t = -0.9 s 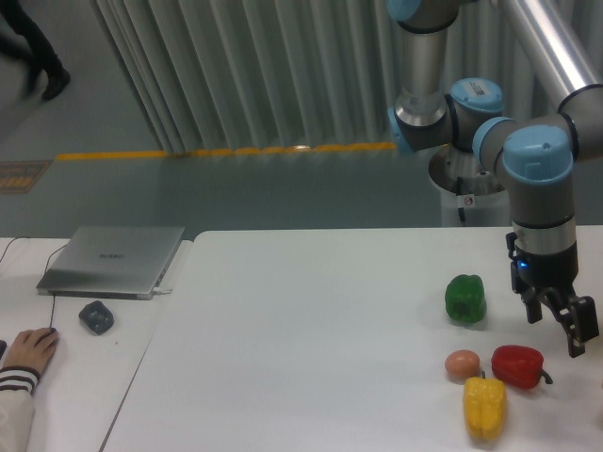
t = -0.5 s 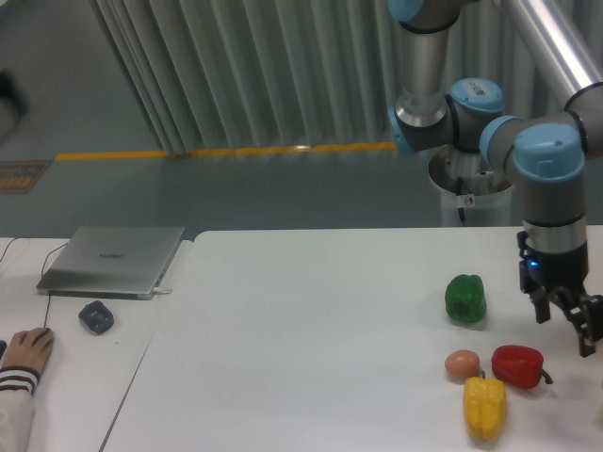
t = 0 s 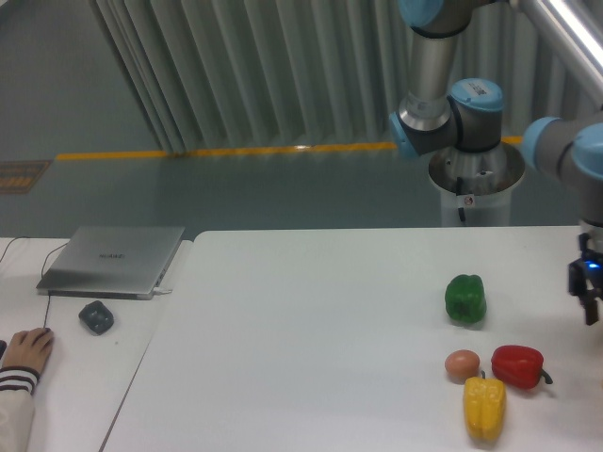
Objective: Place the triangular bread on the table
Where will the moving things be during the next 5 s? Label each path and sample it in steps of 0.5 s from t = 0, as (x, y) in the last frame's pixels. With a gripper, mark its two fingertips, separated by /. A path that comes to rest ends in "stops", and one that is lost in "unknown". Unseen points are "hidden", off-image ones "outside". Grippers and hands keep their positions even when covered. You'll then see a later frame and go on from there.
triangular bread: hidden hidden hidden hidden hidden hidden hidden (564, 304) (539, 307) (543, 321) (543, 324)
gripper: outside/(601, 323) outside outside outside outside outside outside outside/(598, 288) (547, 304)/(535, 292) (567, 309)/(546, 289) (596, 328)/(550, 293)

